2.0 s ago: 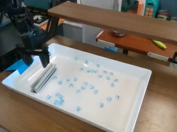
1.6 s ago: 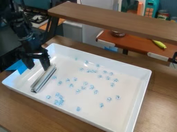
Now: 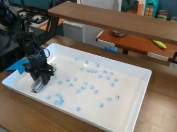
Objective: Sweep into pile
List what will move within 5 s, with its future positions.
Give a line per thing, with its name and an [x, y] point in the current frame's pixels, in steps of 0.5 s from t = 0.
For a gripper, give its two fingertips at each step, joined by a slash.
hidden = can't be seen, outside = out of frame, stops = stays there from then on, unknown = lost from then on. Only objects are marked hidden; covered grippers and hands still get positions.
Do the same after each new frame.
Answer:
silver metal bar: [44, 78] [53, 81] [68, 85] [88, 91] [109, 97] [116, 103] [94, 89] [70, 74] [56, 76] [54, 83] [55, 87]
small blue beads: [84, 85] [85, 85] [87, 86] [92, 87] [101, 90] [106, 91] stops
black robot gripper: [37, 81]/[45, 84] [46, 84]/[55, 87] [62, 89]/[71, 92] [83, 95]/[92, 97] [103, 100]/[114, 102] [110, 105]/[121, 108] [87, 91]/[98, 95] [62, 76]/[71, 80] [48, 79]/[57, 83] [46, 86]/[55, 90] [48, 91]/[56, 95]

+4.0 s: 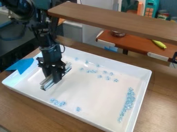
silver metal bar: [56, 76] [54, 83] [55, 87] [63, 90] [83, 99] [104, 105] [116, 108] [90, 86] [65, 65] [56, 59] [60, 62]
small blue beads: [106, 91] [106, 91] [106, 91] [107, 92] [110, 93] [114, 94] [116, 95] stops
black robot gripper: [48, 79]/[57, 83] [46, 86]/[55, 90] [48, 91]/[56, 95] [56, 94]/[64, 98] [78, 101]/[88, 106] [98, 107]/[109, 111] [109, 110]/[121, 113] [84, 89]/[94, 92] [58, 68]/[67, 71] [49, 61]/[57, 65] [53, 64]/[61, 68]

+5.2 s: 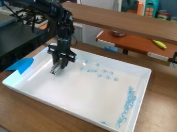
silver metal bar: [61, 63] [69, 67] [72, 68] [88, 74] [107, 81] [113, 82] [109, 77] [71, 69] [46, 69] [43, 73] [43, 75]
small blue beads: [116, 95] [117, 95] [117, 95] [119, 95] [123, 97] [127, 98] stops
black robot gripper: [55, 65]/[63, 69] [63, 69]/[71, 73] [66, 70]/[74, 74] [83, 76]/[91, 79] [101, 83]/[110, 86] [108, 84]/[117, 88] [104, 80]/[112, 83] [65, 71]/[74, 74] [38, 71]/[46, 75] [33, 72]/[43, 76] [31, 72]/[43, 76]

